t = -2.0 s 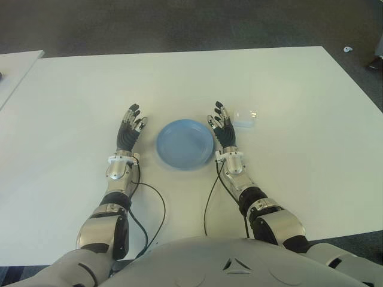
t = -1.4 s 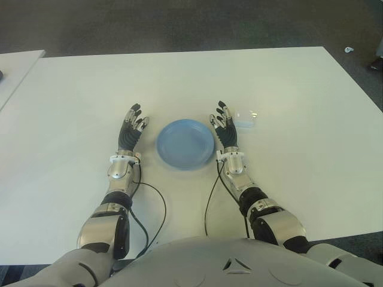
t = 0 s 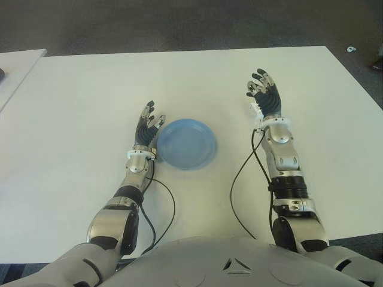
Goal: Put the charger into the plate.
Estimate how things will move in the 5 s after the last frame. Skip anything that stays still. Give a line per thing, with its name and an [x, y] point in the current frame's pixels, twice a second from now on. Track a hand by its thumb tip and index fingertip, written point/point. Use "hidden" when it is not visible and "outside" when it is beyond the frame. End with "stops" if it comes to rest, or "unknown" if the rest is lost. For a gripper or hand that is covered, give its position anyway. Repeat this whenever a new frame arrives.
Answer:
white charger: [261, 111] [261, 111] [262, 111] [261, 110] [265, 108] [267, 106] [267, 106] [263, 106] [248, 115] [239, 124] [239, 124]
left robot hand: [164, 115]/[153, 101] [164, 115]/[152, 101] [164, 114]/[153, 101] [166, 114]/[154, 100] [168, 115]/[156, 100] [169, 115]/[157, 100] [170, 115]/[158, 100] [170, 115]/[159, 100] [171, 114]/[159, 98] stops
right robot hand: [250, 83]/[258, 69] [248, 82]/[257, 66] [252, 84]/[263, 65] [257, 112]/[264, 88] [256, 130]/[269, 100] [254, 126]/[271, 99] [254, 121]/[271, 97] [252, 121]/[266, 97] [242, 129]/[244, 107] [241, 155]/[234, 132] [242, 156]/[236, 133]

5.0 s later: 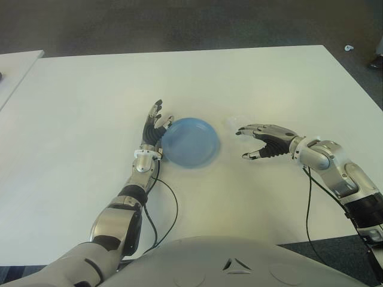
white charger: [239, 124] [239, 124] [239, 124] [239, 124] [239, 124] [239, 124] [240, 124] [238, 123] [236, 121] [234, 119] [232, 119]
right robot hand: [242, 156]/[236, 133] [244, 153]/[239, 130] [244, 146]/[241, 122] [241, 136]/[243, 109] [239, 128]/[243, 101] [239, 130]/[243, 107] [239, 134]/[242, 114] [237, 134]/[241, 114] [234, 132]/[239, 111] [231, 129]/[236, 109] [230, 129]/[235, 110]

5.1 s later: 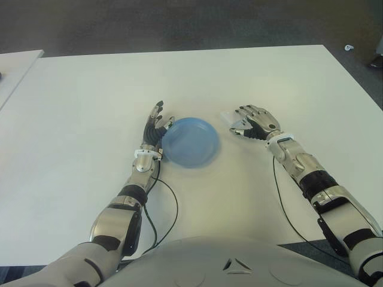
right robot hand: [230, 130]/[235, 111] [226, 124]/[233, 103] [228, 124]/[235, 101] [227, 121]/[235, 96] [228, 115]/[242, 95] [229, 114]/[246, 100] [229, 116]/[248, 105] [228, 116]/[248, 107] [225, 117]/[244, 108] [222, 117]/[241, 107] [220, 115]/[240, 104]

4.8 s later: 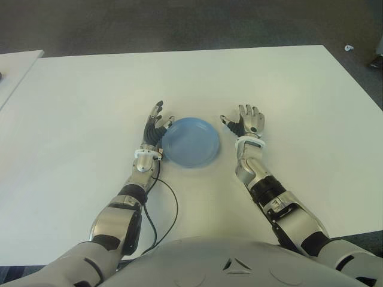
right robot hand: [221, 116]/[240, 105] [220, 114]/[240, 102] [217, 111]/[238, 99] [218, 109]/[238, 97] [217, 113]/[238, 101] [217, 118]/[237, 107] [218, 122]/[238, 112] [216, 125]/[237, 114] stops

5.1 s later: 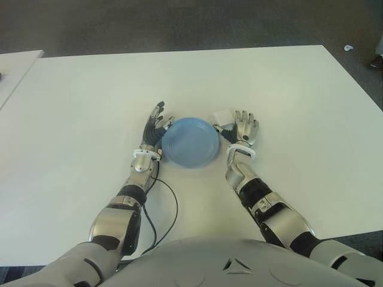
right robot hand: [214, 125]/[237, 111] [219, 124]/[239, 114] [222, 123]/[240, 114] [222, 123]/[239, 114] [221, 124]/[239, 115] [228, 125]/[246, 114] [231, 118]/[257, 102] [226, 113]/[254, 98] [223, 113]/[251, 98] [222, 114]/[247, 99] [220, 118]/[239, 100]

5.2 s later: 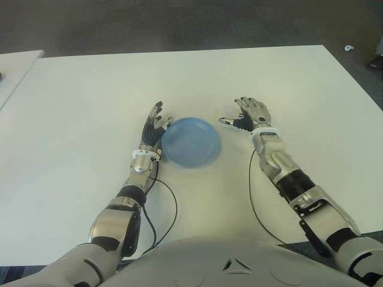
right robot hand: [219, 120]/[235, 100] [219, 123]/[231, 104] [221, 126]/[230, 106] [225, 127]/[232, 106] [227, 126]/[234, 105] [229, 124]/[236, 104] [229, 123]/[235, 102] [227, 121]/[233, 99] [224, 124]/[228, 100] [221, 127]/[225, 102] [219, 129]/[224, 103]

